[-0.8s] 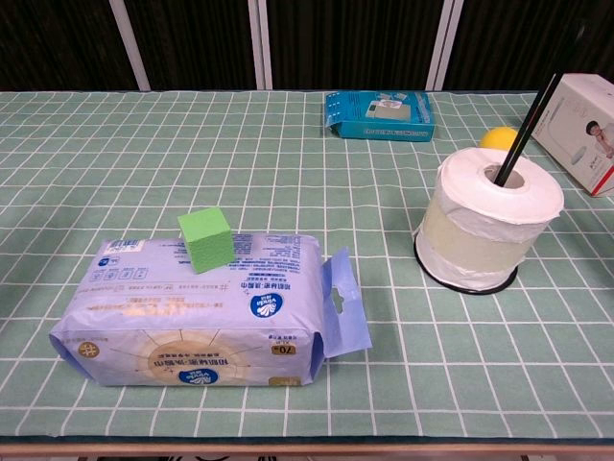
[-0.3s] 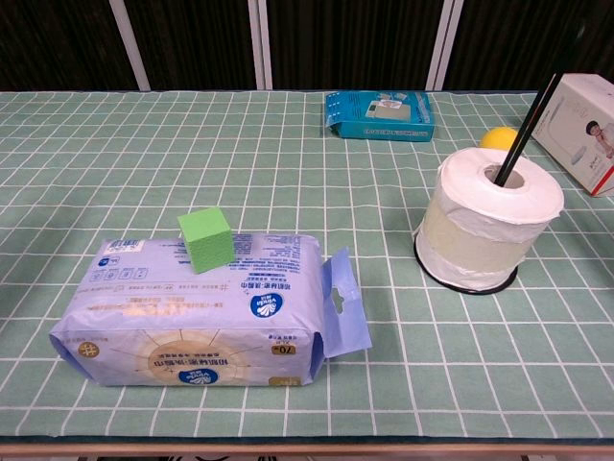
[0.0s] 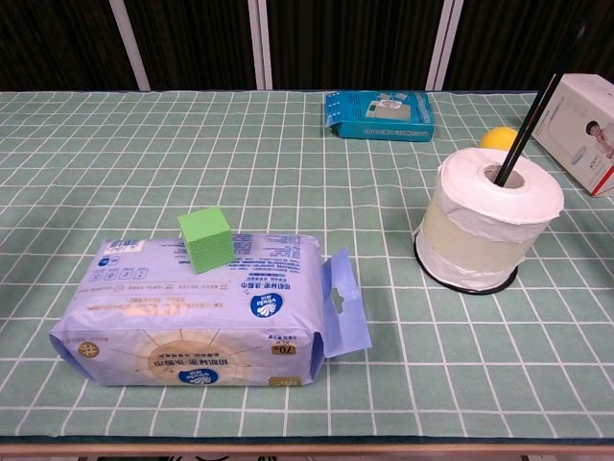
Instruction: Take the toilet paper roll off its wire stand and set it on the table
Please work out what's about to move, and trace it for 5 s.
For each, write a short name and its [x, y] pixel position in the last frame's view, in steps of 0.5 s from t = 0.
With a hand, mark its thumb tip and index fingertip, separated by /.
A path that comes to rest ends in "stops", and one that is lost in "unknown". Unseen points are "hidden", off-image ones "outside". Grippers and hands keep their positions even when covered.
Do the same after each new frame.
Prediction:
white toilet paper roll: [487, 219] [487, 219] [487, 219] [487, 219] [479, 220] [477, 220] [469, 218] [460, 214] [467, 188] [494, 116] [526, 24]
black wire stand: [500, 177] [500, 177] [500, 177] [500, 177] [494, 177] [492, 177] [486, 176] [478, 172] [474, 165] [468, 155] [464, 150]
black five-fingered robot hand: outside outside [568, 200]/[571, 130] [557, 220]/[551, 145] [525, 250]/[520, 166] [495, 249]/[510, 176] [472, 245]/[490, 177] [455, 236]/[474, 172] [461, 209]/[480, 146] [491, 135]/[511, 77] outside

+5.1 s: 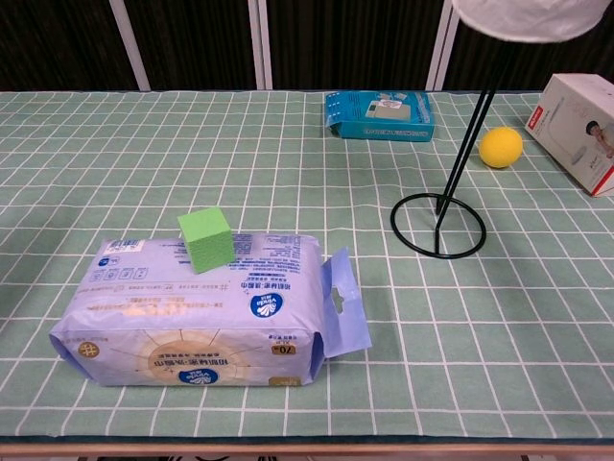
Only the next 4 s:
white toilet paper roll: [532, 5] hidden hidden hidden [566, 250] [567, 252] stops
black five-fingered robot hand: outside outside outside outside [578, 275]/[590, 205] [592, 275]/[603, 206] outside outside outside

